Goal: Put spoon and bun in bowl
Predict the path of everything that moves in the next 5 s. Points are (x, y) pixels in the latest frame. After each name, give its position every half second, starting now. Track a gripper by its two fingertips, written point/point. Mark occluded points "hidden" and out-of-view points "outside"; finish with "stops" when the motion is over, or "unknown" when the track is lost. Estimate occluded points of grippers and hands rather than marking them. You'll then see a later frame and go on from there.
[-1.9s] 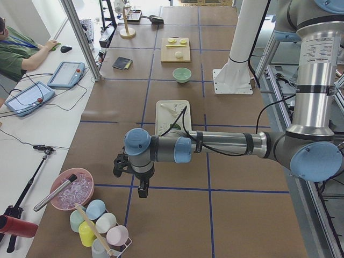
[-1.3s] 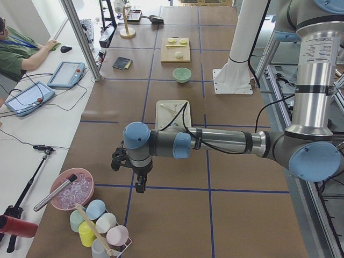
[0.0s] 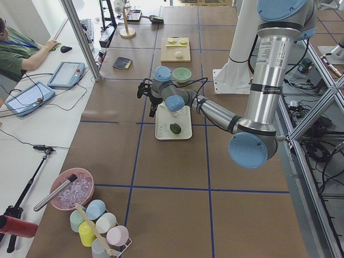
white spoon: (169, 109) (169, 109) (169, 109) (169, 109) (169, 108) (167, 104) (166, 101) (165, 95) (164, 88) (163, 81) (163, 77)
robot's left gripper: (151, 116)/(155, 104) (161, 112)/(163, 101) (165, 113)/(167, 104) (166, 113)/(167, 105) (167, 111)/(167, 108) (167, 110)/(167, 108) (166, 106)/(167, 104) (160, 95)/(160, 93) (160, 83)/(160, 81) (163, 80)/(162, 78) (163, 79)/(162, 77)
robot's right gripper: (165, 2)/outside (165, 4)/(166, 1) (164, 4)/(165, 1) (164, 4)/(165, 1) (164, 4)/(165, 2) (164, 4)/(165, 2) (162, 6)/(163, 4) (160, 20)/(161, 18) (164, 40)/(165, 36) (171, 53)/(172, 48) (176, 57)/(177, 52)

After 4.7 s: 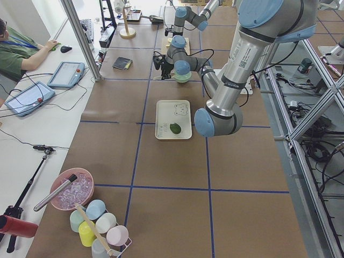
white spoon: (162, 78) (164, 76) (166, 74) (169, 72) (175, 73) (177, 75) stops
robot's left gripper: (163, 80)/(162, 78) (163, 78)/(162, 76) (164, 77)/(163, 75) (168, 74)/(167, 72) (174, 74)/(173, 72) (175, 74)/(174, 69) (170, 74)/(168, 63) (154, 81)/(155, 71) (143, 93)/(146, 83) (135, 104)/(141, 95) (129, 123)/(137, 113)
robot's right gripper: (174, 55)/(175, 51) (177, 57)/(178, 52) (178, 56)/(178, 54) (177, 54)/(177, 53) (174, 51)/(174, 51) (173, 51)/(173, 50) (172, 53)/(172, 53) (178, 62)/(179, 61) (181, 68)/(181, 67) (181, 69)/(181, 64) (179, 67)/(180, 62)

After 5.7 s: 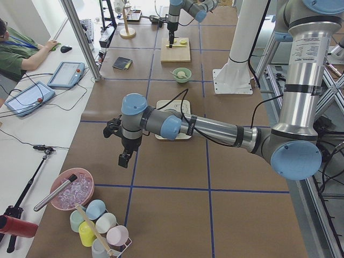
robot's left gripper: (125, 166)/(135, 151) (132, 173)/(139, 156) (134, 175)/(140, 157) (139, 180)/(145, 162) (142, 183)/(148, 165) (146, 186)/(151, 168) (146, 187)/(151, 168) (147, 188)/(152, 170) (148, 193)/(151, 174) stops
robot's right gripper: (170, 48)/(169, 42) (163, 29)/(162, 24) (163, 14)/(162, 9) (166, 6)/(165, 2) (168, 5)/(167, 2) (167, 7)/(167, 3) (166, 6)/(166, 3) stops

